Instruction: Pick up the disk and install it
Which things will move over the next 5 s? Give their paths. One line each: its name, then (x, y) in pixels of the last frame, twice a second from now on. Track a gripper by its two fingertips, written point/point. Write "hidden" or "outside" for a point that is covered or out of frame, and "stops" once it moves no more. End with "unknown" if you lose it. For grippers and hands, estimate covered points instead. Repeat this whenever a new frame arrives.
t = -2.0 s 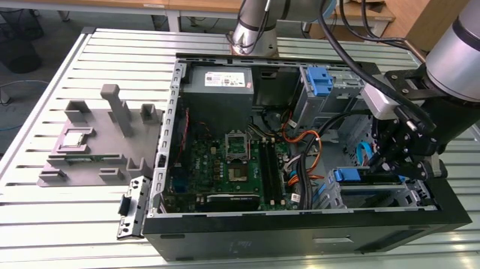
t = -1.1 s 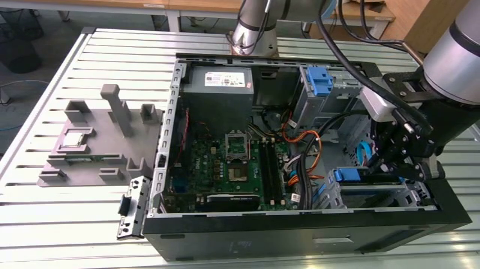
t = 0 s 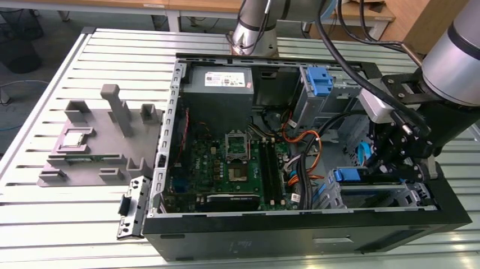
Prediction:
gripper: (375, 169)/(377, 173) (375, 167)/(379, 174) (380, 161)/(384, 169) (383, 159)/(387, 167) (388, 159)/(392, 166) stops

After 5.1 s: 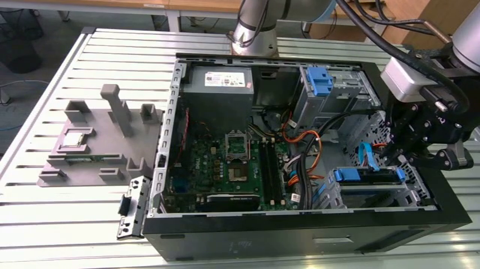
gripper: (390, 156)/(394, 164) (389, 155)/(394, 163) (388, 152)/(393, 160) (391, 150)/(395, 157) (394, 147)/(398, 155) (396, 146)/(401, 153) (397, 145)/(401, 153) (396, 143)/(403, 155) (394, 138)/(400, 150) stops

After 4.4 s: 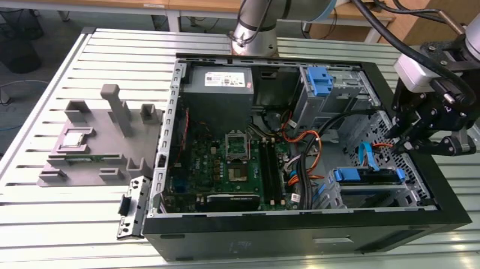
gripper: (394, 138)/(400, 150) (396, 139)/(402, 151) (400, 140)/(406, 151) (399, 141)/(405, 153) (399, 142)/(404, 154) (399, 142)/(404, 154) (399, 142)/(404, 154) (400, 146)/(403, 151) (400, 146)/(402, 150) (396, 146)/(398, 150) (390, 146)/(392, 150)

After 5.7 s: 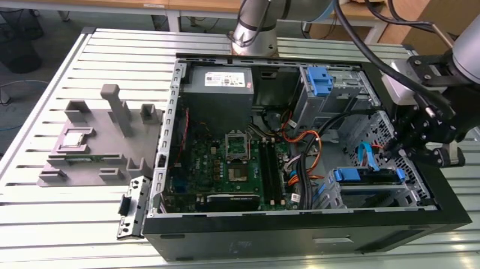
gripper: (393, 152)/(395, 156) (394, 157)/(396, 161) (392, 160)/(394, 164) (392, 162)/(394, 166) (391, 164)/(393, 168) (390, 165)/(392, 170) (390, 165)/(392, 170) (389, 166)/(391, 171) stops

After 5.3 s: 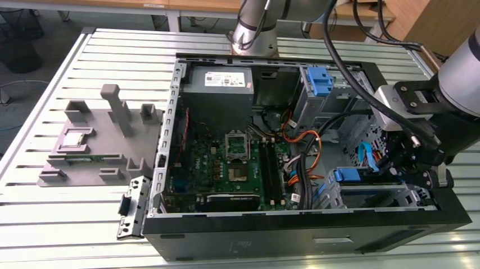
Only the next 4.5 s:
gripper: (385, 169)/(387, 174) (385, 169)/(387, 174) (385, 169)/(387, 174) (385, 166)/(389, 175) (386, 165)/(390, 174) (388, 163)/(392, 172) (390, 162)/(395, 172) (390, 161)/(394, 170) stops

